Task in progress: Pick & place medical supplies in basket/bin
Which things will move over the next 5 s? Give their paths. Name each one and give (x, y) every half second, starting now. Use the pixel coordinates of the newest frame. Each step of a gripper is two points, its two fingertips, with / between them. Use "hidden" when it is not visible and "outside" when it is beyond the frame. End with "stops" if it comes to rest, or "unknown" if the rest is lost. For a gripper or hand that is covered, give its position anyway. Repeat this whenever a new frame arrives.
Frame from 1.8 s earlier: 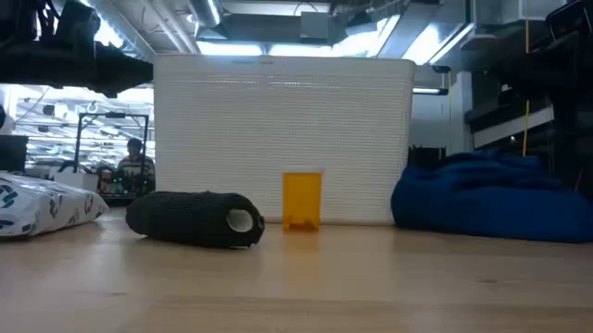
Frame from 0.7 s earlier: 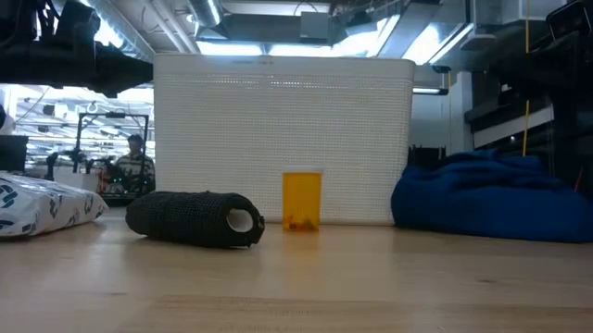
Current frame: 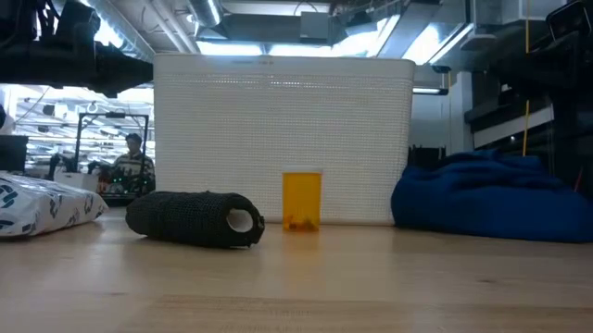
robot's left gripper: (165, 72)/(165, 72) (165, 72)/(165, 72) (165, 72)/(165, 72) (165, 72)/(165, 72) (165, 72)/(165, 72) (165, 72)/(165, 72) (165, 72)/(165, 72) (165, 72)/(165, 72) (165, 72)/(165, 72) (155, 24)/(154, 24) (147, 19)/(147, 19)
robot's right gripper: (500, 68)/(497, 69) (500, 68)/(497, 69) (500, 68)/(497, 69) (500, 68)/(497, 69) (500, 68)/(497, 69) (500, 68)/(497, 69) (500, 68)/(497, 69) (500, 68)/(497, 69) (500, 67)/(497, 68) (487, 65)/(485, 67) (483, 69)/(481, 70)

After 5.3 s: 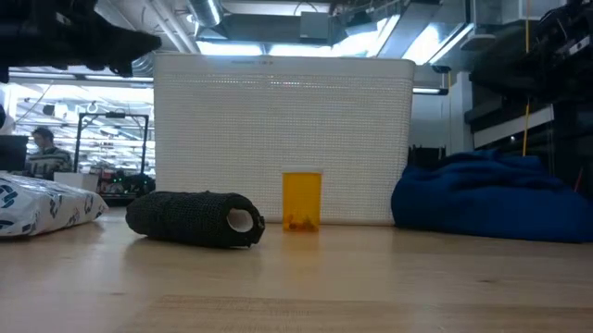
robot's left gripper: (162, 43)/(162, 43) (167, 19)/(167, 19) outside outside (165, 5)/(165, 5) (166, 3)/(165, 3) stops
robot's right gripper: (477, 78)/(476, 78) (467, 54)/(467, 54) (468, 54)/(468, 54) (480, 60)/(480, 61) (483, 60)/(483, 60) (548, 58)/(548, 58) outside outside (569, 117)/outside (549, 169)/outside (539, 182)/(585, 207)

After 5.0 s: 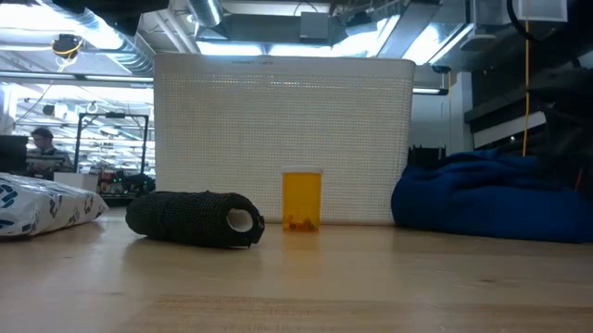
blue folded cloth: (494, 197) (494, 197) (494, 197) (493, 197) (491, 197) (483, 195) (481, 192) (481, 179) (478, 132) (471, 74) (450, 52)
robot's right gripper: (539, 182)/(585, 207) (545, 166)/(590, 195) (547, 169)/(591, 193) (536, 197)/(578, 225) (511, 200)/(546, 231) (483, 187)/(513, 217) (485, 194)/(499, 207) (483, 178)/(485, 180) (479, 97)/(481, 98) (471, 33)/(473, 35) outside

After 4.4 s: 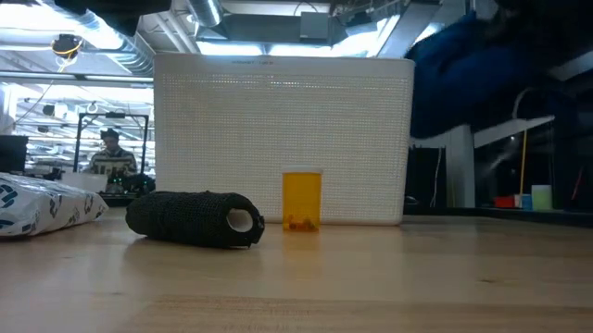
blue folded cloth: (475, 79) (454, 56) (434, 34) (406, 15) (360, 8) (345, 4) (327, 13) (308, 22) (307, 61) (317, 111) (324, 146)
robot's right gripper: (473, 46)/(475, 48) outside outside outside outside outside outside outside (325, 25)/(325, 28) (324, 82)/(325, 83) (338, 85)/(338, 87)

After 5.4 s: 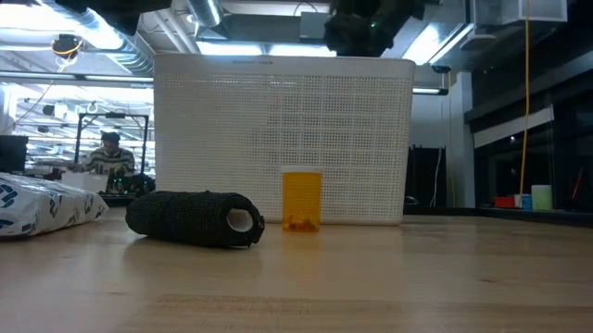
blue folded cloth: (329, 157) (332, 166) stops
robot's left gripper: outside outside outside outside outside outside outside outside (166, 3)/(166, 3) (136, 39)/(136, 39) (135, 55)/(135, 55)
robot's right gripper: (332, 100)/(332, 101) (328, 133)/(329, 134) (326, 150)/(330, 153) (325, 129)/(331, 135) (320, 85)/(326, 92) (332, 23)/(333, 28) (362, 17)/(361, 19) (373, 15)/(373, 16) outside (365, 36)/(365, 36) (355, 48)/(355, 49)

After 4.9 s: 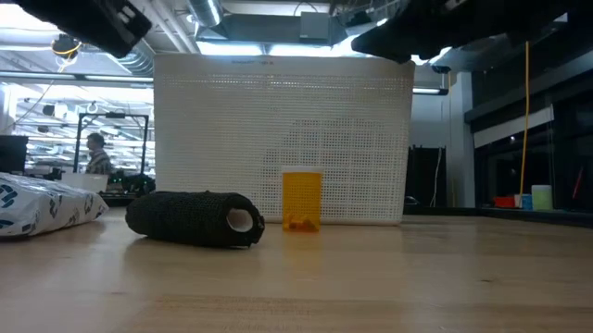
black bandage roll: (196, 219) (196, 219) (196, 219) (196, 219) (196, 219) (196, 219) (196, 219) (196, 219) (205, 210) (205, 206) (182, 157)
white perforated basket: (283, 139) (290, 138) (296, 137) (297, 138) stops
robot's left gripper: (127, 53)/(126, 52) (155, 48)/(155, 48) (176, 43)/(173, 39) (177, 44)/(173, 40) (196, 48)/(185, 39) (198, 65)/(170, 51) (188, 81)/(156, 70) (184, 179)/(150, 194) (193, 198)/(169, 216) (194, 225)/(174, 246) (173, 183)/(158, 192)
robot's right gripper: (355, 49)/(355, 50) (374, 42)/(374, 42) (365, 47)/(365, 47) (353, 70)/(353, 70) (353, 19)/(353, 19) outside (428, 20)/(428, 20) (431, 32)/(431, 32) (432, 33)/(432, 33) (433, 37)/(432, 38) (432, 38)/(432, 38)

